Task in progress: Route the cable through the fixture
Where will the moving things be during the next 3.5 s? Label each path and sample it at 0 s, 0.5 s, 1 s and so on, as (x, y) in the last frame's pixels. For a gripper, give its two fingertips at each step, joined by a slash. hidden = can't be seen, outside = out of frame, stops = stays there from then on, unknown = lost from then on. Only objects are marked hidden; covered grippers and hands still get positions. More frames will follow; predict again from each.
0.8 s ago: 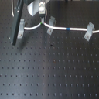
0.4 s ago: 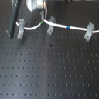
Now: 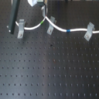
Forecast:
white cable with colored tape: (50, 22) (53, 21) (53, 20) (52, 19) (53, 19) (53, 19) (52, 19) (51, 24)
robot gripper: (44, 17)/(45, 16) (50, 18)/(51, 16) (49, 17)/(50, 16) (48, 17)/(49, 16) (47, 17)/(49, 16) (48, 17)/(49, 16) (46, 18)/(48, 18) (46, 23)/(48, 22)

